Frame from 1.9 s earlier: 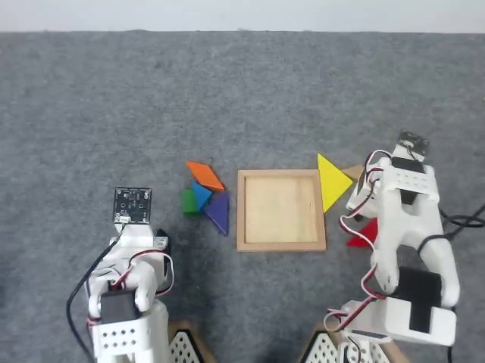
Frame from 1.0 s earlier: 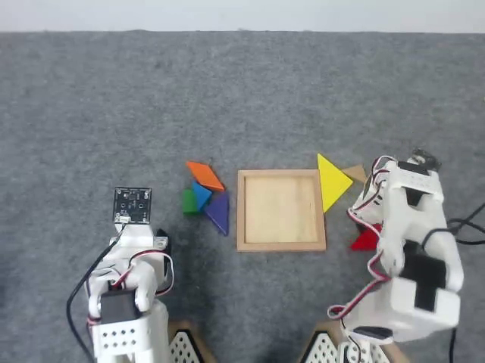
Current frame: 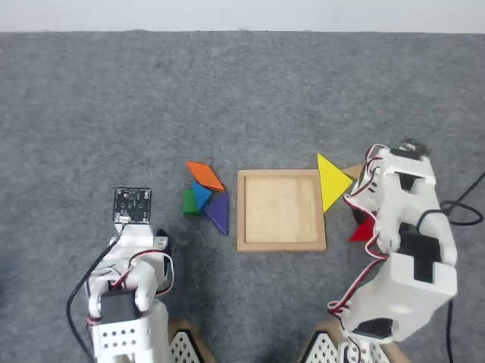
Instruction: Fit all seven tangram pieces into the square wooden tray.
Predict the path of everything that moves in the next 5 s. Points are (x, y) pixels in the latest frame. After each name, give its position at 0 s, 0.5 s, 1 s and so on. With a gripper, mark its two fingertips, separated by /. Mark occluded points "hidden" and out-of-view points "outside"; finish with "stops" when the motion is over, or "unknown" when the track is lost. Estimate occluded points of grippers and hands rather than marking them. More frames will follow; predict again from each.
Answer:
large red triangle: (379, 230) (380, 196) (377, 192) (376, 190) (375, 187) (374, 183) (372, 179) (373, 185) (371, 185) (358, 184) (317, 181)
large yellow triangle: (332, 182) (332, 182) (332, 182) (332, 182) (332, 182) (332, 182) (332, 182) (331, 181) (330, 181) (324, 175) hidden
small tan triangle: (355, 173) (353, 172) (352, 172) (351, 172) (351, 172) hidden (351, 171) (349, 169) (347, 166) (333, 157) hidden
right gripper: (369, 219)/(390, 229) (370, 188)/(393, 193) (366, 185)/(391, 185) (365, 186)/(389, 186) (364, 183)/(388, 182) (361, 179)/(386, 177) (359, 175)/(384, 172) (361, 181)/(385, 179) (360, 181)/(384, 179) (347, 179)/(371, 178) (305, 178)/(330, 173)

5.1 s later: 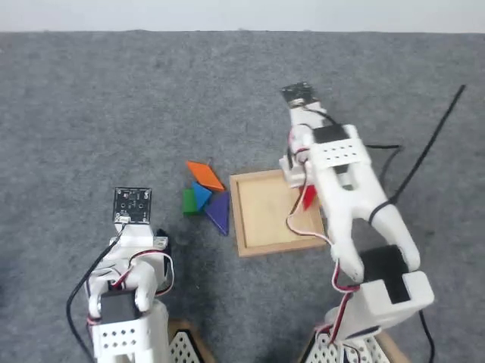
large red triangle: (309, 180) (283, 189) (275, 201) (275, 192) (272, 189) (275, 186) (280, 188) (280, 189) stops
right gripper: (297, 178)/(321, 172) (275, 181)/(299, 186) (268, 190)/(289, 202) (269, 180)/(289, 195) (266, 178)/(286, 193) (268, 174)/(289, 195) (270, 171)/(295, 196) (275, 165)/(302, 186) (286, 176)/(313, 176) (289, 178)/(314, 173) (290, 177)/(312, 173)

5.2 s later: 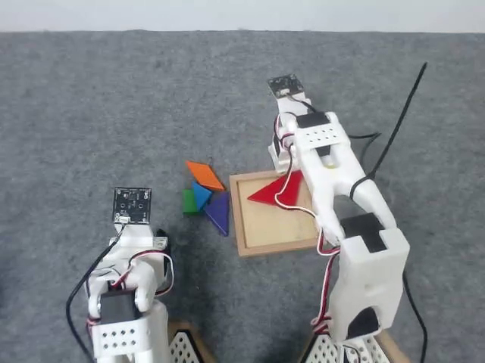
large red triangle: (282, 192) (282, 193) (282, 194) (281, 194) (281, 194) (278, 194) (271, 191) (269, 186) stops
right gripper: (290, 177)/(311, 172) (294, 188)/(309, 184) (295, 197)/(306, 194) (288, 192)/(298, 191) (300, 194)/(309, 193) (304, 199)/(313, 198) (293, 195)/(302, 193) (310, 172)/(319, 170) (323, 168)/(334, 167) (324, 171)/(337, 171) (315, 168)/(337, 167)

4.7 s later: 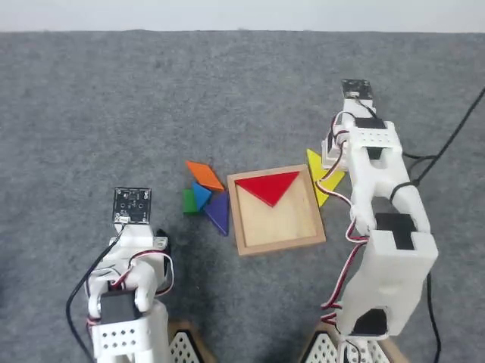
large yellow triangle: (324, 175) (324, 175) (326, 182) (343, 195) (354, 203) (355, 203) (359, 203) (362, 203) (380, 199) (402, 195) (417, 191)
right gripper: (333, 170)/(350, 170) (303, 166)/(328, 166) (311, 170)/(337, 170) (345, 173)/(370, 177) (355, 182)/(379, 193) (341, 195)/(364, 210) (345, 193)/(368, 208) (349, 192)/(372, 205) (367, 192)/(391, 200) (388, 191)/(413, 195) (402, 191)/(427, 188)

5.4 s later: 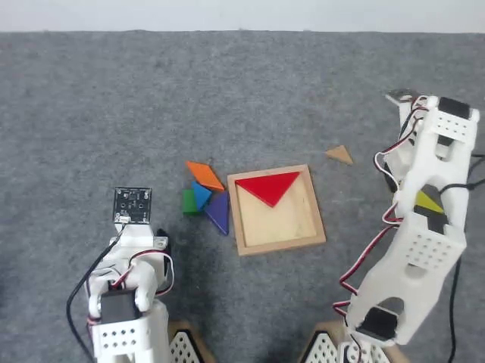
large yellow triangle: (421, 190) (424, 188) (427, 188) (427, 188) (429, 193) (430, 198) (432, 203) (434, 205) (436, 207) (436, 209) (431, 213)
right gripper: (404, 191)/(429, 181) (409, 197)/(431, 181) (411, 197)/(433, 181) (411, 197)/(434, 182) (413, 202)/(436, 187) (414, 208)/(437, 191) (415, 214)/(439, 196) (418, 215)/(441, 197) (420, 217)/(443, 199) (420, 217)/(443, 199) (415, 215)/(439, 199)

